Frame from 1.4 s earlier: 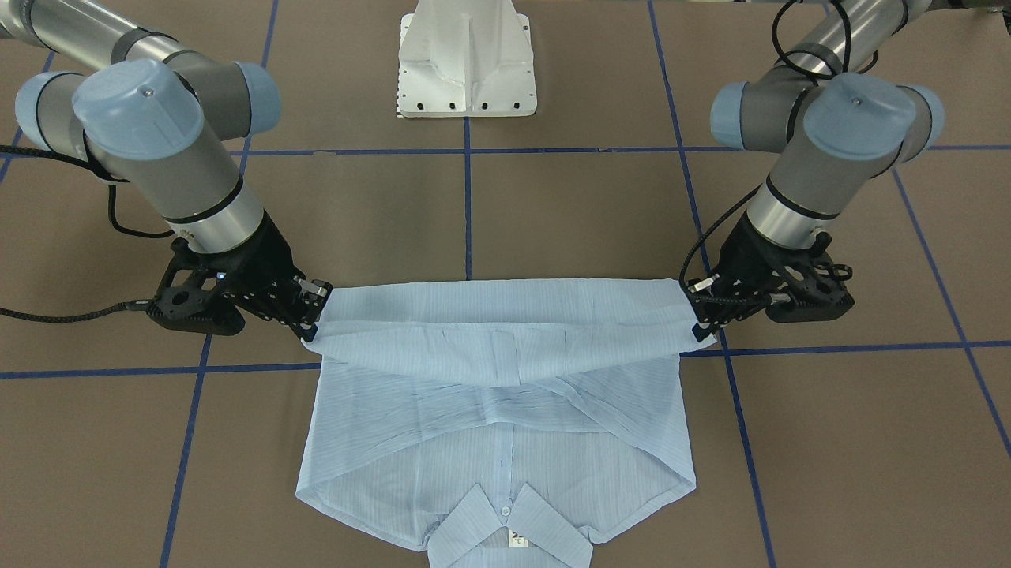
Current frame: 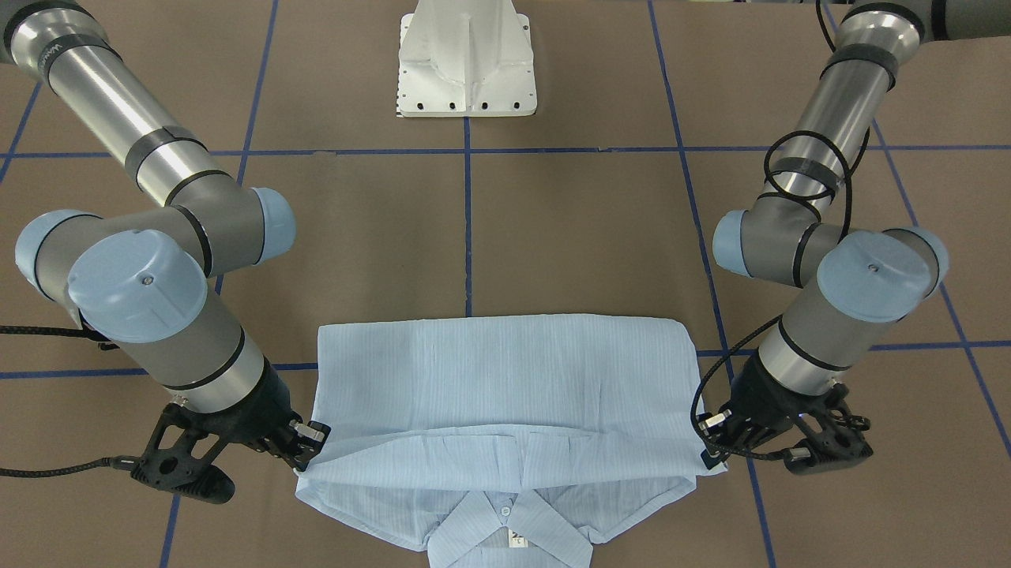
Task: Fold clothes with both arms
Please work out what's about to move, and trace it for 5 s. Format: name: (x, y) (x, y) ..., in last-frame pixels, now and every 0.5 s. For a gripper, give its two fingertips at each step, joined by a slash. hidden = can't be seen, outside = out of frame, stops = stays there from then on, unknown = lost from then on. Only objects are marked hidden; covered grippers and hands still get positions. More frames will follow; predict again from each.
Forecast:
light blue collared shirt: (504, 429) (504, 429) (504, 429) (504, 429) (504, 429) (504, 429) (504, 429) (503, 428) (503, 428) (454, 396) (397, 342)
robot's left gripper: (709, 461)/(708, 461) (710, 473)/(710, 473) (704, 476)/(703, 476) (735, 474)/(693, 480) (748, 466)/(691, 473) (747, 460)/(690, 466) (751, 459)/(694, 465) (758, 459)/(701, 467) (761, 461)/(704, 468) (760, 460)/(703, 466) (764, 452)/(707, 457)
robot's right gripper: (303, 462)/(302, 462) (301, 463)/(300, 463) (306, 459)/(305, 458) (319, 455)/(289, 451) (340, 405)/(279, 401) (343, 344)/(289, 343) (340, 336)/(300, 335) (341, 333)/(318, 332) (330, 325)/(330, 325) (290, 274)/(290, 274) (244, 198)/(244, 198)

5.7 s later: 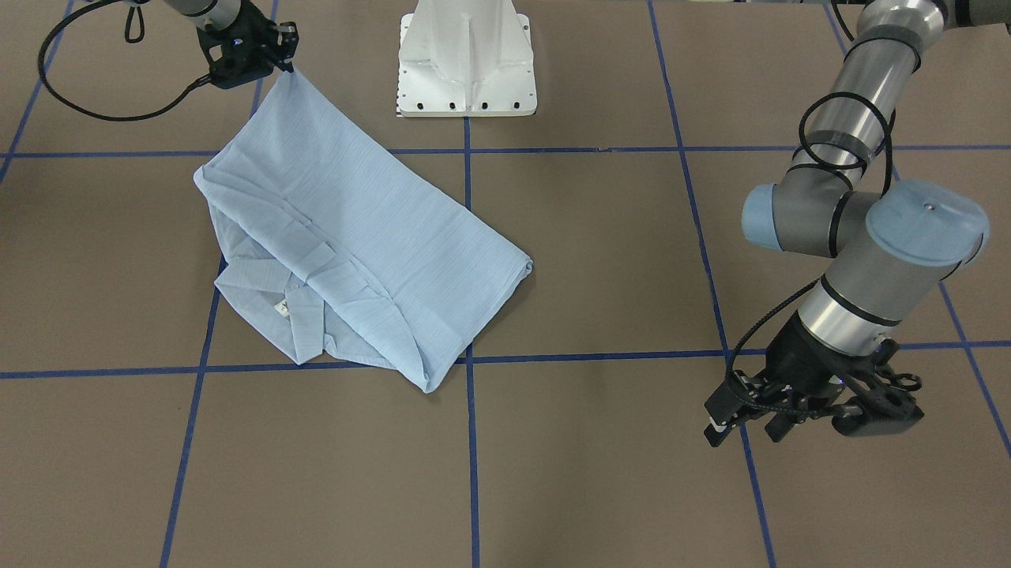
light blue collared shirt: (351, 241) (351, 231) (351, 221) (351, 216) (351, 216) (351, 216) (351, 216) (351, 216) (354, 219) (381, 244) (415, 277)
robot's left gripper: (768, 439)/(711, 442) (769, 433)/(713, 437) (720, 373)/(668, 369) (593, 275)/(549, 275) (531, 228)/(492, 232) (524, 227)/(490, 233) (524, 236)/(495, 241) (518, 244)/(491, 249) (506, 256)/(504, 257) (535, 282)/(535, 282) (588, 364)/(587, 364)
robot's right gripper: (290, 71)/(290, 71) (321, 35)/(313, 38) (347, 68)/(308, 81) (330, 107)/(281, 123) (320, 124)/(269, 140) (321, 129)/(271, 146) (320, 132)/(270, 147) (319, 134)/(269, 149) stops

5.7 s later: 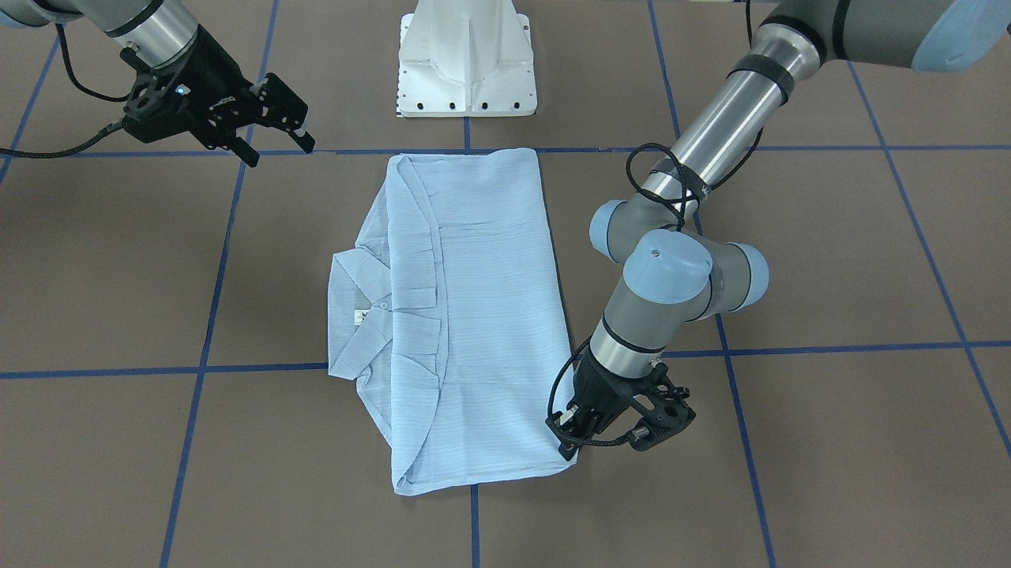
robot's left gripper: (567, 455)/(566, 455) (582, 467)/(579, 469) (636, 425)/(595, 436) (664, 349)/(619, 355) (666, 328)/(621, 331) (664, 327)/(619, 330) (662, 326)/(617, 329) stops
robot's right gripper: (311, 150)/(259, 163) (314, 164)/(262, 175) (368, 177)/(312, 186) (429, 201)/(371, 208) (451, 219)/(400, 225) (442, 218)/(392, 224) (435, 217)/(386, 224) (432, 219)/(383, 226) (417, 226)/(367, 232) (410, 222)/(359, 229) (415, 219)/(370, 226)

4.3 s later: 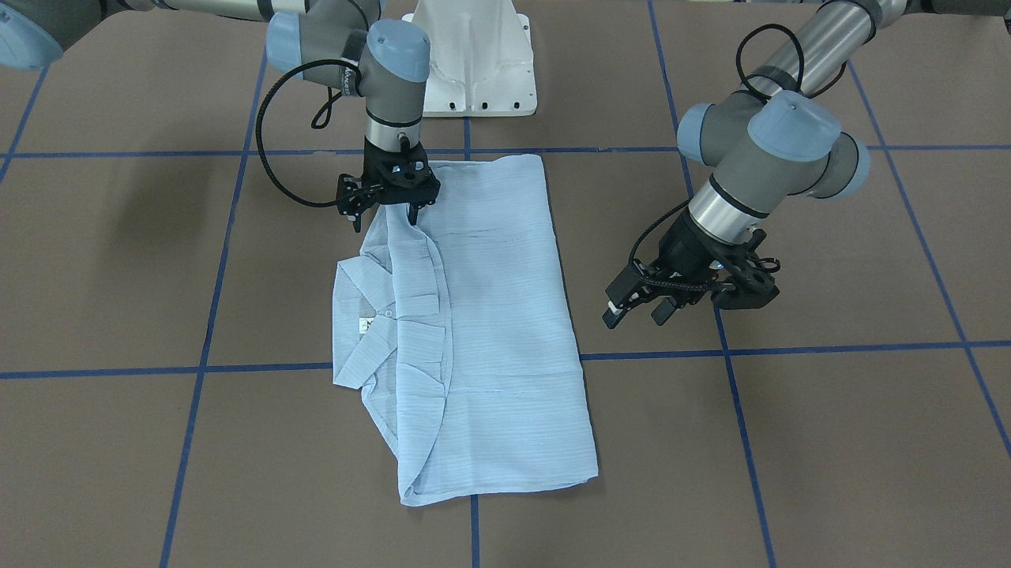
robot's right gripper: (409, 224)/(358, 230) (414, 219)/(364, 226) (413, 221)/(384, 226) (415, 219)/(411, 220) (410, 218)/(410, 218) (384, 216)/(384, 216) (365, 217)/(365, 217) (373, 218)/(348, 222) (387, 223)/(334, 231) (397, 239)/(344, 247) (386, 252)/(333, 259)

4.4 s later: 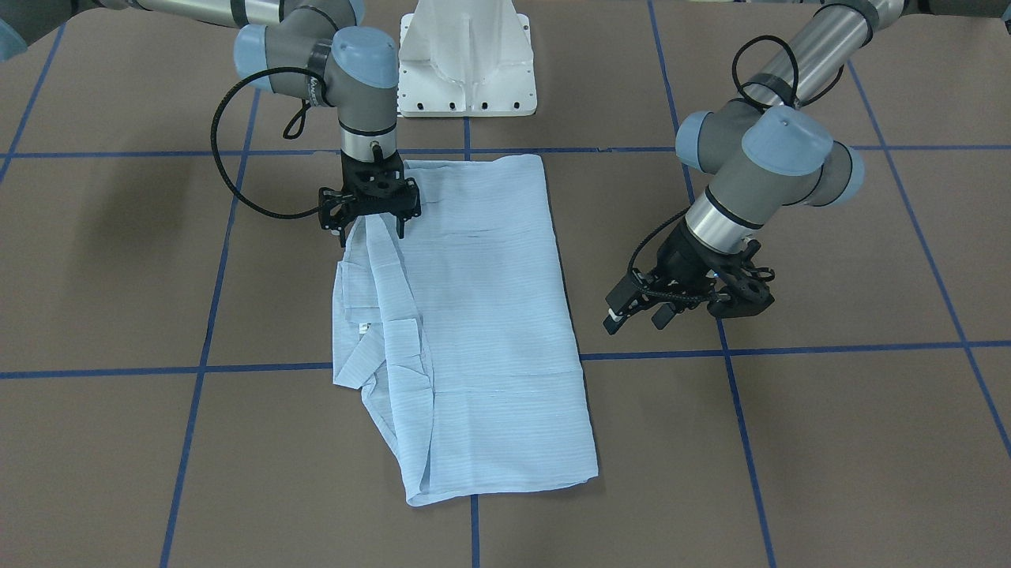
robot's left gripper: (653, 327)/(609, 331) (652, 327)/(608, 331) (651, 327)/(606, 331) (649, 326)/(605, 330) (647, 323)/(602, 326) (614, 280)/(568, 281) (567, 198)/(526, 199) (543, 164)/(505, 167) (538, 155)/(502, 159) (541, 162)/(507, 167) (537, 169)/(513, 173)
robot's right gripper: (397, 237)/(344, 245) (389, 249)/(336, 256) (357, 270)/(300, 277) (325, 285)/(266, 290) (349, 282)/(289, 291) (369, 228)/(310, 241) (372, 194)/(313, 204) (379, 185)/(322, 194) stops

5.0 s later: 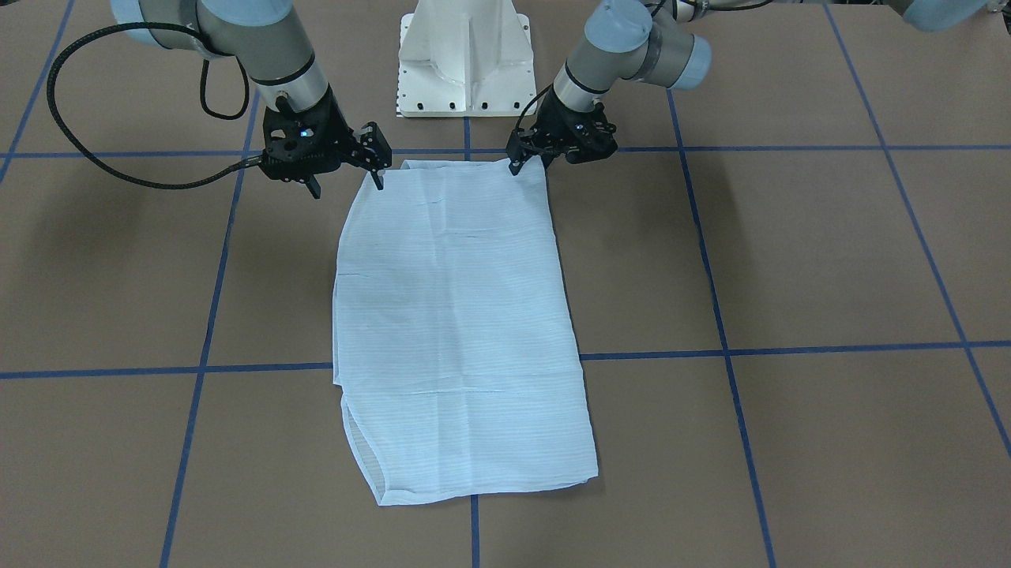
robot's right gripper: (378, 187)/(321, 196) (378, 188)/(320, 196) (386, 181)/(329, 188) (410, 165)/(360, 161) (417, 170)/(372, 157) (425, 183)/(381, 167) stops

